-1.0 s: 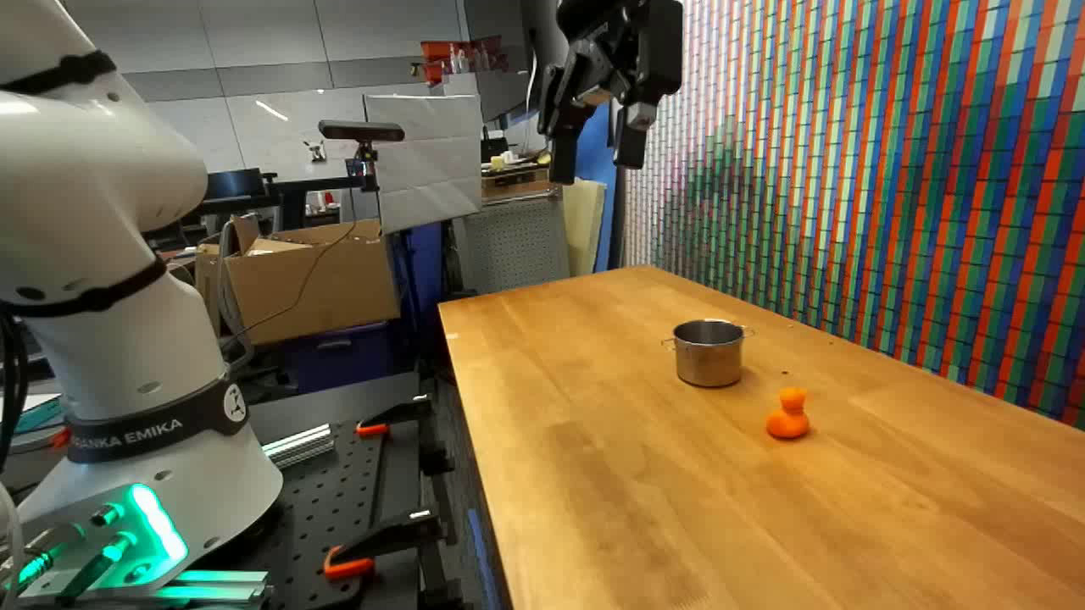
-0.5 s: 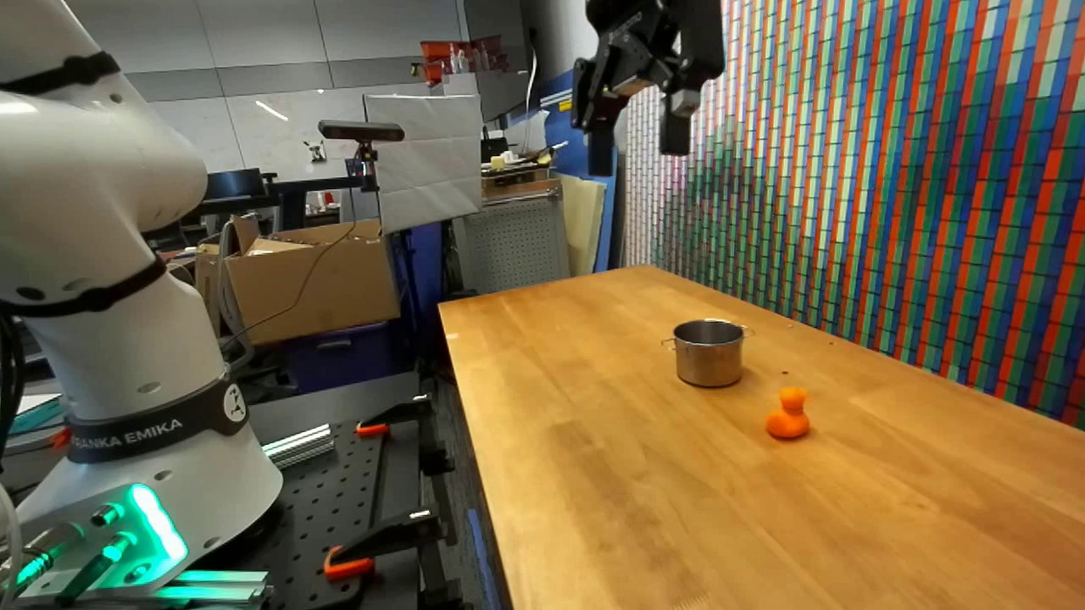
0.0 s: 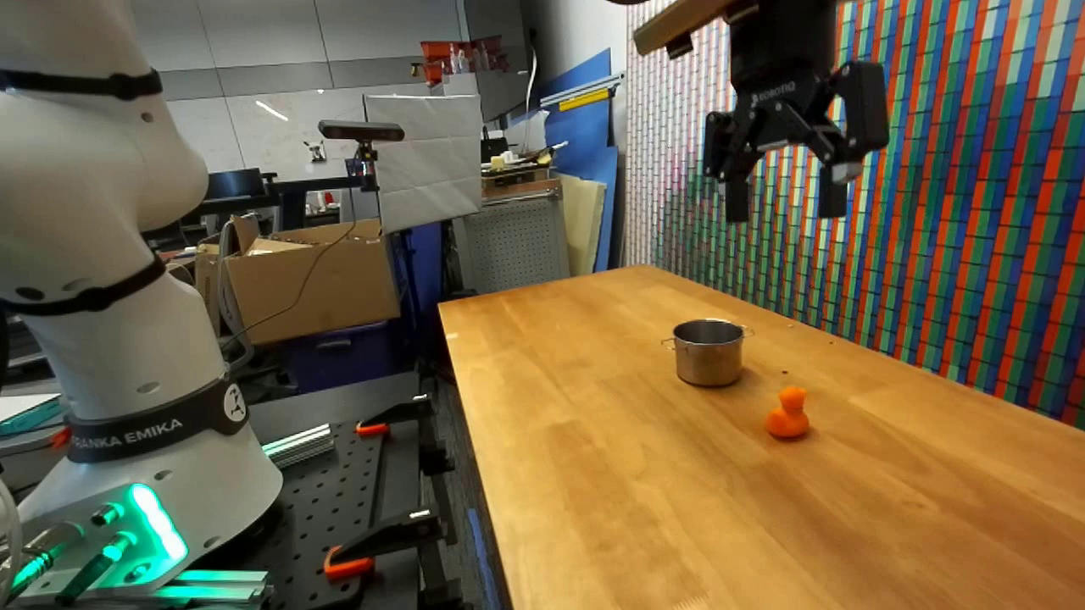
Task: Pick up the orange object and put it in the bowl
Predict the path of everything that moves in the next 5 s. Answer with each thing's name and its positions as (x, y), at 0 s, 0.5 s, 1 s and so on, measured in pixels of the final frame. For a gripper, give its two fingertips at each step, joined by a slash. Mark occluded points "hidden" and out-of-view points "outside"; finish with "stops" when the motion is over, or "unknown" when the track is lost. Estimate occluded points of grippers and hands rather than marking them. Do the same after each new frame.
orange rubber duck: (788, 417) (788, 417) (789, 417) (793, 416) (797, 414) (795, 399) (771, 324) hidden hidden hidden hidden
gripper: (833, 214)/(742, 221) (781, 338)/(713, 315) (808, 393)/(743, 364) (814, 425)/(753, 392) (805, 443)/(771, 422) (821, 428)/(793, 412) (798, 346)/(774, 332) (747, 312)/(729, 299) (703, 322)/(682, 301) (739, 339)/(701, 309) (845, 273)/(778, 252)

